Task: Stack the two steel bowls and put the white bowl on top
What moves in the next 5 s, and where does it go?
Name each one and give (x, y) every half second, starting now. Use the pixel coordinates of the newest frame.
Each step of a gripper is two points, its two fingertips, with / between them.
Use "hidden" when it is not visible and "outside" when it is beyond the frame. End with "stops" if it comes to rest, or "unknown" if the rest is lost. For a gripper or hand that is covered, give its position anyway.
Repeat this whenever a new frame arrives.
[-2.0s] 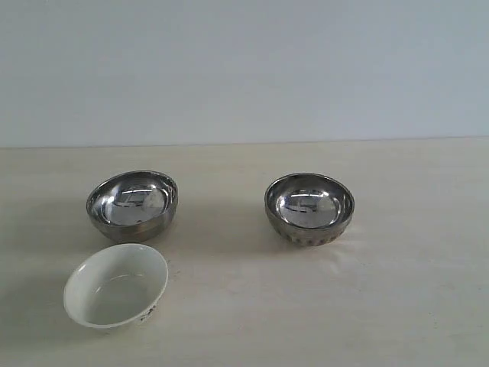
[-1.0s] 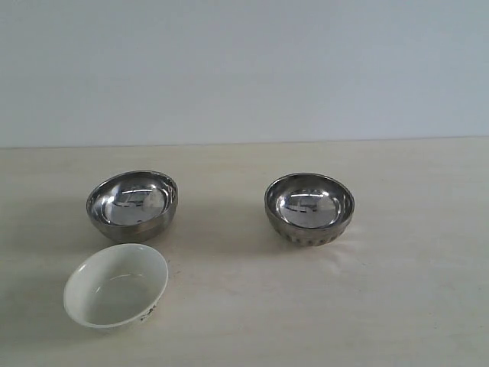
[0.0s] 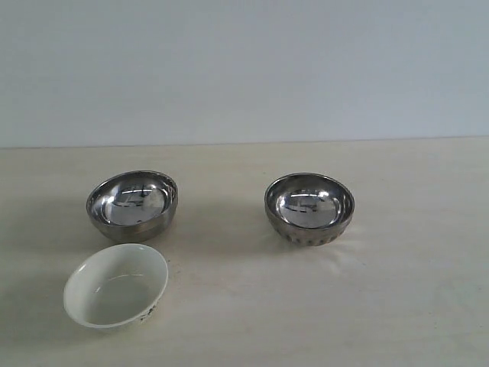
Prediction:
smooth steel bowl: (132, 206) (132, 206) (132, 206) (134, 209) (132, 152) (217, 207) (232, 258) (228, 278) (227, 283) stops
robot's left gripper: outside (42, 181)/(85, 176) (80, 206)/(118, 201) (101, 214)/(105, 214) (98, 151)/(101, 151) (201, 185)/(203, 185) (200, 244)/(202, 244) (197, 264)/(200, 264) (183, 262)/(214, 267) (183, 254)/(214, 259) (188, 214)/(220, 219)

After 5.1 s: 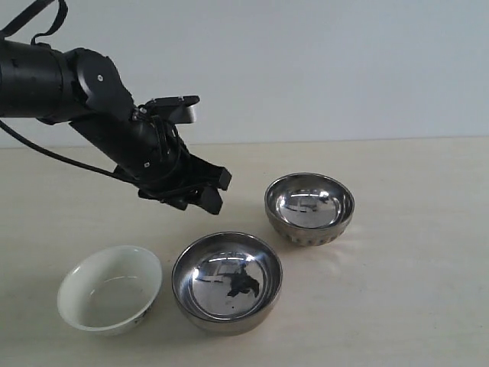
dimpled steel bowl: (309, 209) (309, 209) (309, 209) (304, 211) (288, 206) (272, 195) (256, 184) (243, 207) (230, 240) (224, 262) (225, 270)
robot's left gripper: (190, 206)/(221, 210) (212, 165)/(242, 166) (251, 189)/(278, 192) (266, 210)/(280, 213) (276, 193)/(278, 193) (259, 124)/(262, 124) (224, 150)/(227, 151) (182, 216)/(185, 217) (173, 239)/(176, 240) (196, 244)/(199, 244) (197, 248)/(201, 249)

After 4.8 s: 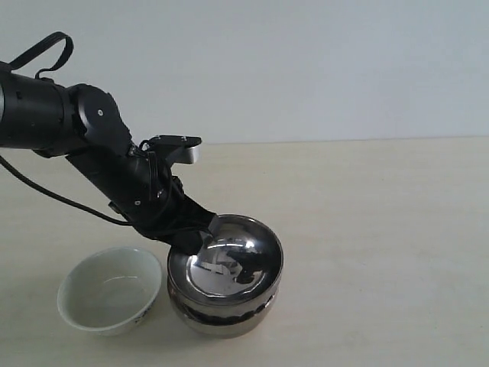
dimpled steel bowl: (225, 267) (225, 274) (225, 274) (225, 276) stops
robot's left gripper: (196, 249)/(199, 250) (184, 243)/(216, 251) (180, 220)/(203, 228) (186, 227)/(189, 228) (186, 242)/(189, 243) (181, 254)/(183, 255) (156, 223)/(158, 223) (65, 232)/(98, 233) (53, 262)/(96, 264) (54, 266)/(96, 268) (64, 302)/(98, 305)

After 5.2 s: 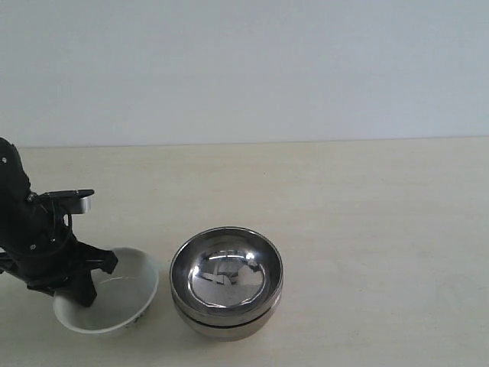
white ceramic bowl: (106, 292) (108, 282) (122, 231) (136, 179) (180, 177) (211, 232) (221, 245) (225, 262) (221, 272) stops
robot's left gripper: (78, 304)/(88, 304) (79, 281)/(82, 281) (86, 168)/(88, 167) (102, 160)/(104, 159) (150, 170)/(152, 170) (182, 224)/(184, 223) (195, 237)/(197, 237) (194, 240)/(197, 240) (185, 237)/(209, 233) (198, 228)/(200, 228) (198, 252)/(200, 252)

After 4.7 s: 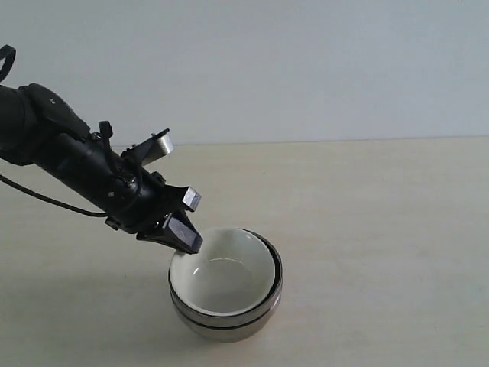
robot's left gripper: (198, 248)/(200, 248) (198, 253)/(200, 253) (195, 234)/(197, 234) (131, 193)/(133, 193) (58, 246)/(60, 246) (51, 293)/(53, 293) outside outside outside outside outside

